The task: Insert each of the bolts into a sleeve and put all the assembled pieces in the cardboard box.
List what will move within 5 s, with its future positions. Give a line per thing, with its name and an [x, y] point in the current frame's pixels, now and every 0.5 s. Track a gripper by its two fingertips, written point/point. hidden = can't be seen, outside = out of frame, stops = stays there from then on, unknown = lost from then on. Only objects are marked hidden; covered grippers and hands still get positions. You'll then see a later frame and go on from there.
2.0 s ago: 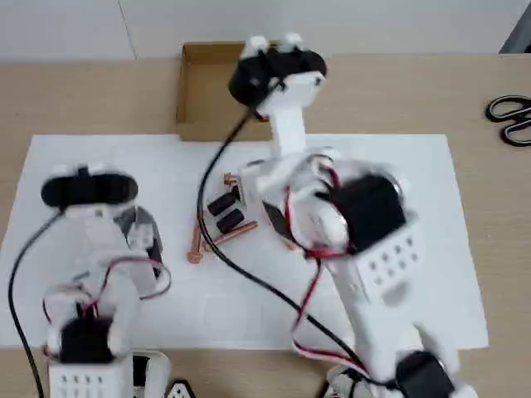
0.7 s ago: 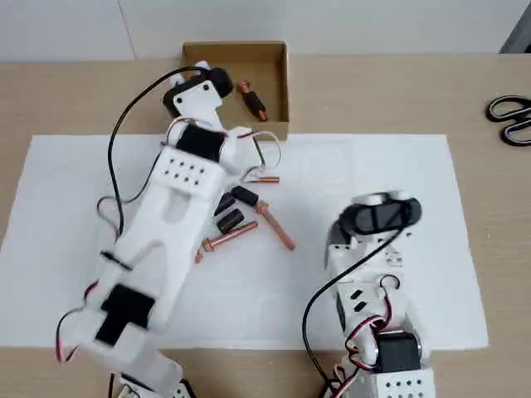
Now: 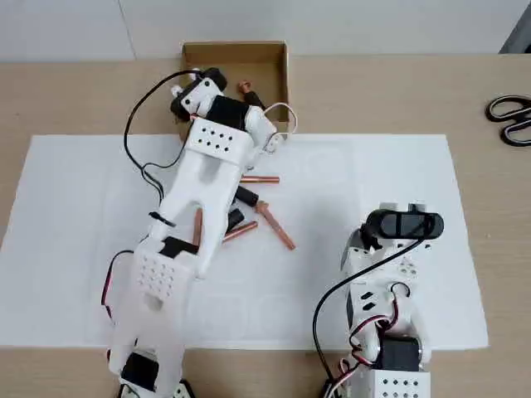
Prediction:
copper bolt: [251, 179] [251, 178] [251, 177] [251, 172] [243, 160] [272, 112] [288, 110] [305, 107] [296, 121] [270, 133] [254, 131]
black sleeve: hidden hidden hidden hidden hidden hidden hidden [324, 191] [311, 194] [297, 194] [296, 186]
left gripper: [237, 178]/[256, 158] [236, 183]/[249, 167] [236, 180]/[241, 171] [236, 176]/[241, 167] [229, 158]/[235, 150] [261, 104]/[269, 98] [280, 102]/[290, 99] [299, 100]/[310, 101] [290, 110]/[306, 113] [262, 121]/[283, 122] [241, 122]/[268, 120]
right gripper: [360, 231]/[379, 229] [360, 231]/[379, 229] [360, 231]/[379, 229] [360, 233]/[379, 231] [360, 233]/[379, 231] [324, 230]/[342, 225] [319, 213]/[339, 207] [315, 196]/[336, 189] [300, 193]/[321, 184] [286, 193]/[306, 183] [284, 186]/[306, 174]

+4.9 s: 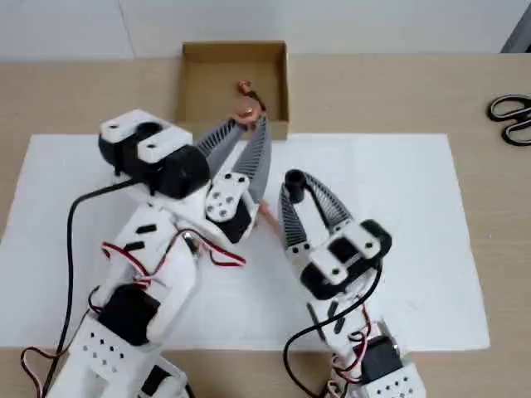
copper bolt: [250, 129] [273, 142] [284, 150] [288, 161] [291, 181] [297, 198] [313, 196] [306, 156] hidden hidden hidden
black sleeve: [295, 186] [297, 185] [298, 184] hidden hidden [296, 199] [312, 195] [305, 158] hidden hidden hidden
left gripper: [236, 119]/[263, 117] [260, 134]/[286, 134] [271, 142]/[297, 141] [275, 151]/[299, 153] [253, 134]/[285, 144] [203, 113]/[240, 128] [137, 159]/[144, 159] [127, 167]/[133, 167] [131, 169]/[137, 169] stops
right gripper: [284, 186]/[305, 174] [286, 185]/[306, 173] [287, 184]/[307, 171] [287, 183]/[306, 171] [284, 189]/[304, 176] [285, 198]/[306, 185] [300, 195]/[322, 187] [288, 144]/[308, 137] [256, 95]/[274, 88] [232, 83]/[249, 78] [223, 93]/[239, 88]

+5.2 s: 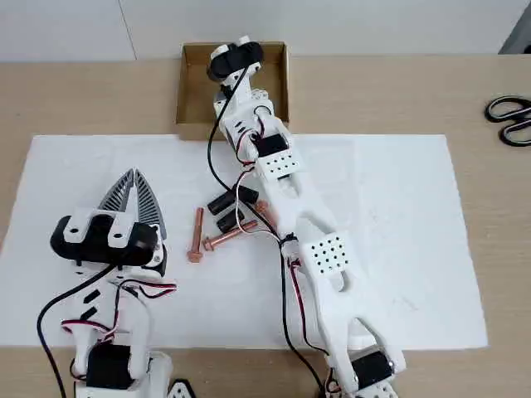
black sleeve: [245, 195] [245, 195] [245, 195] [245, 195] [245, 195] [245, 195] hidden hidden hidden hidden [256, 192]
left gripper: [131, 169]/[137, 169] [128, 169]/[134, 169] [85, 179]/[91, 178] [85, 179]/[91, 178] [85, 179]/[91, 178] [87, 181]/[93, 180] [93, 192]/[99, 192] stops
right gripper: [222, 97]/[238, 91] [222, 101]/[244, 93] [241, 98]/[263, 91] [228, 137]/[248, 127] [215, 177]/[233, 163] [251, 159]/[270, 147] [227, 192]/[246, 177] [229, 199]/[247, 181] [230, 204]/[247, 184] [228, 203]/[245, 185] [246, 196]/[257, 183]

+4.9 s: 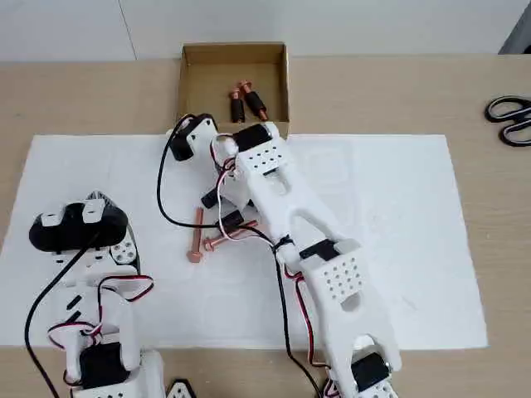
copper bolt: hidden hidden [304, 217] [304, 217] [304, 217] [304, 217] [304, 217] [304, 217] [304, 217] [303, 217] [307, 199]
black sleeve: [245, 197] hidden hidden [310, 176] hidden hidden hidden hidden hidden hidden hidden
left gripper: [93, 192]/[99, 192] [90, 190]/[96, 189] [117, 189]/[124, 189] [179, 187]/[187, 188] [211, 185]/[220, 185] [238, 191]/[250, 191] [287, 192]/[306, 192] [289, 197]/[309, 196] [291, 201]/[312, 200] [294, 204]/[309, 202] [300, 187]/[310, 186]
right gripper: [235, 201]/[246, 188] [263, 170]/[275, 158] [283, 164]/[297, 152] [309, 203]/[325, 191] [338, 223]/[356, 215] [379, 212]/[400, 209] [387, 222]/[407, 221] [394, 224]/[413, 224] [401, 226]/[420, 227] [403, 226]/[422, 228] [385, 223]/[405, 222]

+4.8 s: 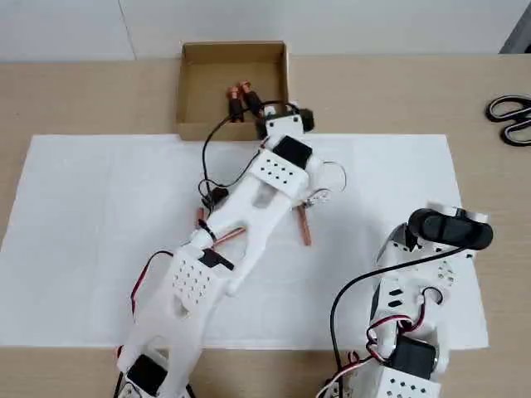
copper bolt: [303, 216] [313, 172] [270, 109] [290, 117] [285, 107] [266, 134] [252, 140] [267, 134] [275, 151] [278, 159] [278, 174]
black sleeve: hidden hidden [358, 183] [322, 187] [315, 183] [295, 191] [280, 197] stops
left gripper: [295, 205]/[306, 203] [306, 160]/[317, 159] [264, 96]/[276, 95] [284, 103]/[299, 104] [275, 81]/[296, 81] [253, 106]/[277, 109] [236, 115]/[264, 122] [253, 111]/[279, 118] [263, 130]/[287, 137] [266, 139]/[290, 145] [254, 147]/[285, 154]
right gripper: [403, 226]/[422, 228] [358, 217]/[378, 213] [346, 177]/[368, 172] [310, 182]/[332, 175] [302, 180]/[325, 171] [283, 188]/[306, 178] [268, 195]/[290, 183] stops

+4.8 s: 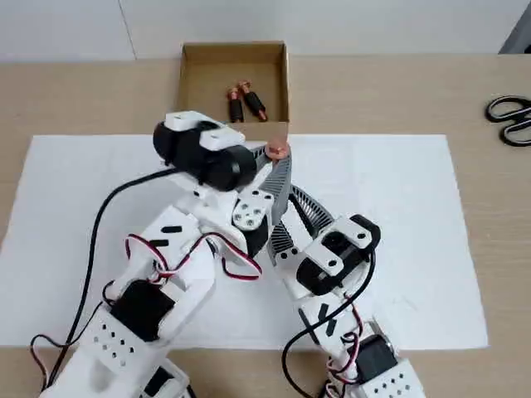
copper bolt: [278, 167] [279, 183] [280, 199] [305, 214] [310, 194] [289, 133] hidden hidden hidden hidden hidden
black sleeve: [280, 198] [280, 200] [280, 201] hidden [306, 177] hidden hidden hidden hidden hidden hidden
left gripper: [266, 148]/[289, 154] [235, 144]/[279, 153] [204, 139]/[270, 152] [156, 159]/[180, 163] [127, 185]/[134, 184] [121, 198]/[128, 197] [121, 198]/[128, 198] [121, 198]/[128, 198] [121, 198]/[128, 198] [121, 198]/[128, 198] [105, 207]/[111, 207]
right gripper: [268, 197]/[291, 185] [268, 196]/[291, 185] [267, 196]/[290, 185] [294, 216]/[315, 206] [300, 198]/[319, 190] [280, 138]/[297, 130] [260, 95]/[276, 87] [254, 94]/[270, 86] [259, 100]/[278, 91] [258, 101]/[279, 92] [238, 120]/[258, 110]

